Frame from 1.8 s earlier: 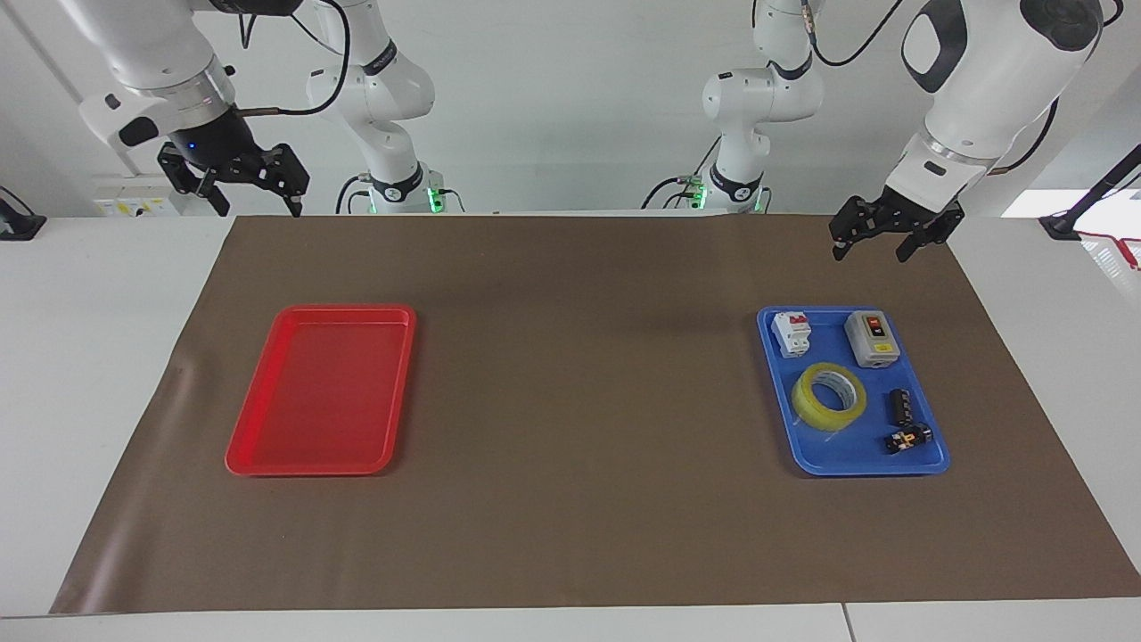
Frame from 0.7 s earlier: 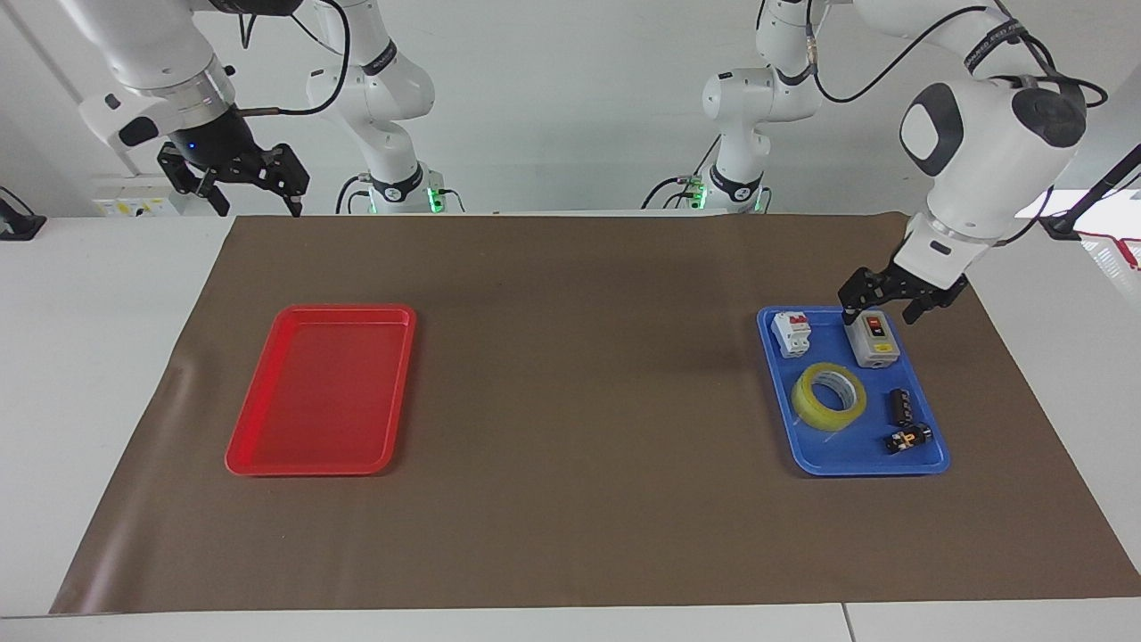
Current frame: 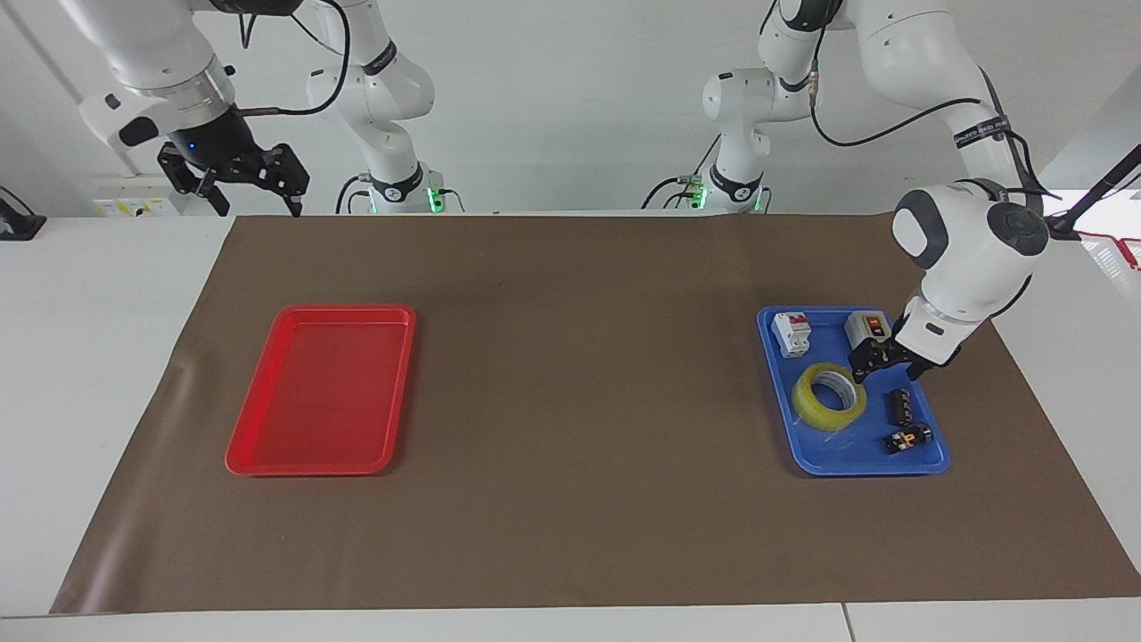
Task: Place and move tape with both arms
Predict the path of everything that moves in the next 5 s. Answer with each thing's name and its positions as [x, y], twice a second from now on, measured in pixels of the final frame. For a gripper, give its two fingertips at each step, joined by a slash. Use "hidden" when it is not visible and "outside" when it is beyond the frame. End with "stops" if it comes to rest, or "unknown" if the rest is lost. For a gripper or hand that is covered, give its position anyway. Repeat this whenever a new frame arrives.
yellow tape roll: [829, 396] [829, 396] [829, 396] [830, 396] [829, 393] [779, 371] [627, 361] [598, 367] stops
robot's left gripper: [863, 379]/[913, 375] [863, 393]/[901, 386] [857, 398]/[889, 389] [846, 396]/[877, 387] [852, 392]/[862, 389] [803, 368]/[813, 364] [646, 359]/[657, 355] [616, 363]/[626, 360] [606, 366]/[619, 361] [627, 375]/[670, 354] [755, 333]/[805, 317]
robot's right gripper: [226, 210]/[294, 211] [226, 210]/[294, 211] [226, 210]/[294, 211] [226, 210]/[294, 211] [226, 210]/[294, 211] [226, 210]/[294, 211] [226, 210]/[294, 211] [226, 210]/[294, 211] [226, 210]/[294, 211] [226, 210]/[294, 211] [331, 250]/[397, 240]

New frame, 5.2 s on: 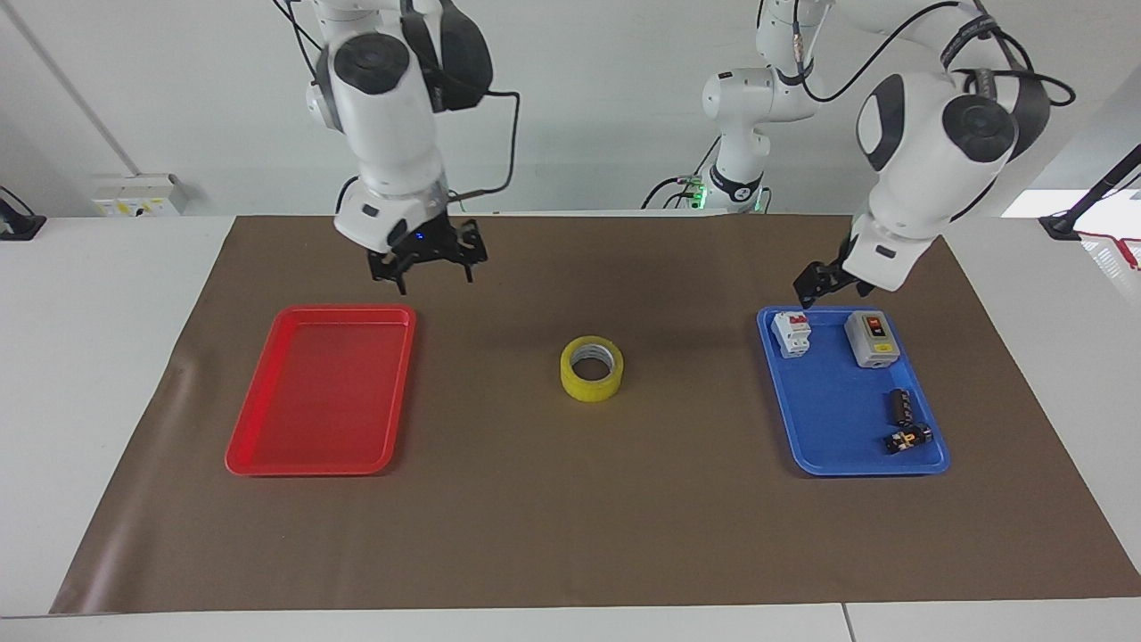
yellow tape roll: [592, 367] [592, 367] [591, 367] [584, 367] [535, 367] [363, 366] [330, 377] stops
robot's left gripper: [809, 303]/[861, 292] [860, 233]/[917, 227] [860, 232]/[915, 227] [857, 245]/[912, 240] [848, 251]/[903, 247] [846, 255]/[901, 251] [849, 252]/[905, 249] [851, 243]/[908, 240] [836, 241]/[894, 240] stops
robot's right gripper: [406, 289]/[467, 278] [533, 354]/[582, 342] [543, 383]/[588, 372] [553, 382]/[568, 378] [497, 376]/[509, 374] [328, 383]/[340, 379] [300, 395]/[312, 390] [301, 390]/[313, 386] [288, 393]/[320, 382] [256, 344]/[318, 339] [215, 227]/[282, 231]

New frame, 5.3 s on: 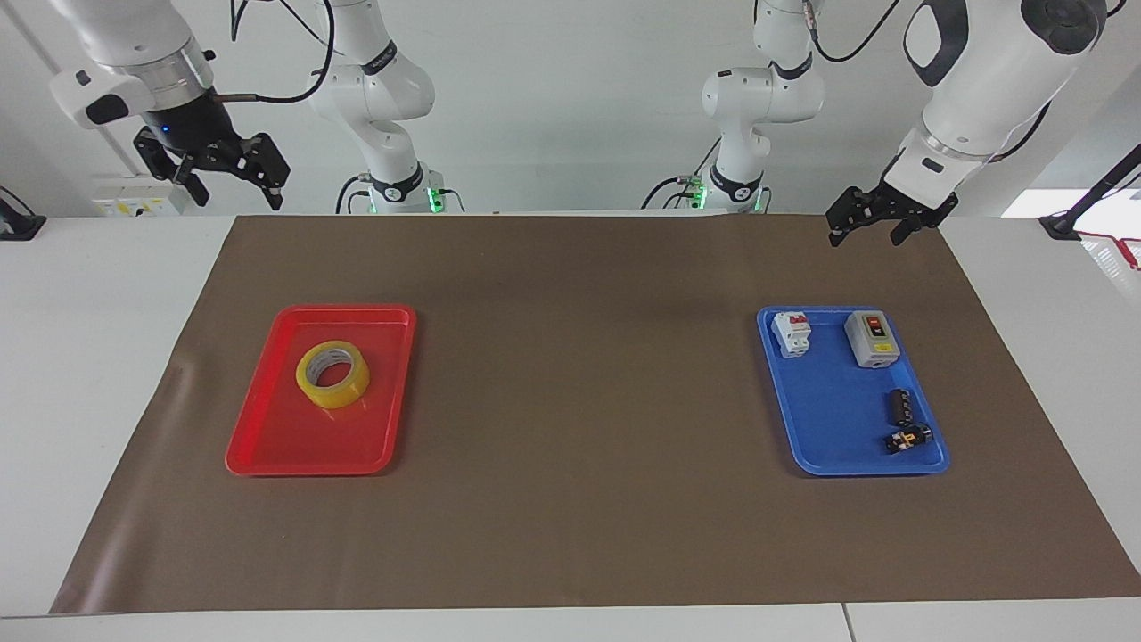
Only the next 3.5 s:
robot's right gripper: [205, 199]/[274, 204] [216, 206]/[285, 209] stops

